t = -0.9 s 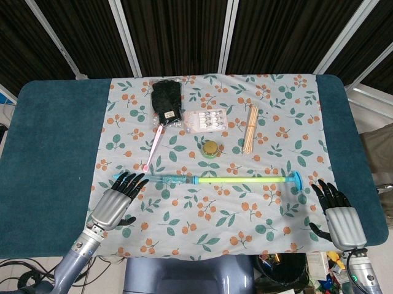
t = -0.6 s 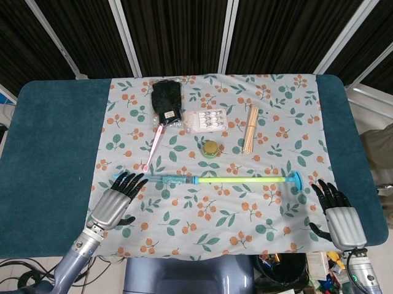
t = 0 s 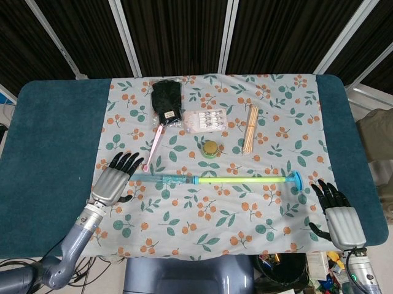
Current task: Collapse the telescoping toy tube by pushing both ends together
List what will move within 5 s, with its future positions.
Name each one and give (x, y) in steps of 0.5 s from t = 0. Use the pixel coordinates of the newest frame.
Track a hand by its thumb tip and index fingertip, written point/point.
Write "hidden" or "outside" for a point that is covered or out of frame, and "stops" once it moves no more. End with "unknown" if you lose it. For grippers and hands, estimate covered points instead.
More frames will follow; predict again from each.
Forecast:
blue and green telescoping toy tube: (208, 179) (208, 179) (208, 179) (208, 179) (208, 179) (208, 180) (210, 182) (205, 183) (194, 182) (190, 180) (189, 180)
left robot hand: (131, 196)/(143, 159) (141, 187)/(153, 151) (151, 194)/(165, 158) (138, 188)/(148, 162) (132, 185)/(138, 167) (129, 183)/(133, 171) (128, 182)/(132, 171) (122, 181)/(126, 171) (111, 181)/(115, 171) (107, 181)/(110, 171) (105, 180)/(109, 171)
right robot hand: (309, 224)/(312, 184) (309, 222)/(313, 184) (309, 223)/(312, 184) (309, 223)/(312, 184) (309, 223)/(313, 184) (307, 223)/(310, 185) (293, 223)/(292, 186) (267, 216)/(263, 183) (246, 199)/(242, 175) (259, 187)/(257, 171) (267, 186)/(266, 173)

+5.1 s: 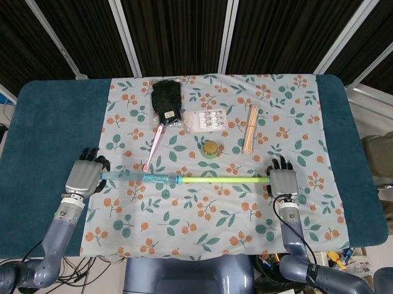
blue and green telescoping toy tube: (189, 179) (188, 179) (186, 176) (185, 176) (187, 178) (192, 180) (193, 182) (194, 183) (194, 187) stops
left robot hand: (105, 180)/(109, 171) (104, 179)/(108, 170) (104, 179)/(107, 170) (107, 179)/(110, 170) (117, 182)/(121, 172) (133, 187)/(136, 176) (141, 187)/(145, 177) (147, 188)/(150, 178) (141, 193)/(147, 169) (114, 202)/(119, 168) (72, 213)/(74, 173)
right robot hand: (268, 186)/(268, 174) (268, 183)/(267, 175) (266, 182)/(266, 174) (259, 180)/(258, 173) (252, 181)/(251, 173) (247, 182)/(246, 175) (240, 185)/(238, 177) (238, 187)/(235, 178) (246, 192)/(241, 166) (276, 207)/(271, 170) (319, 228)/(317, 186)

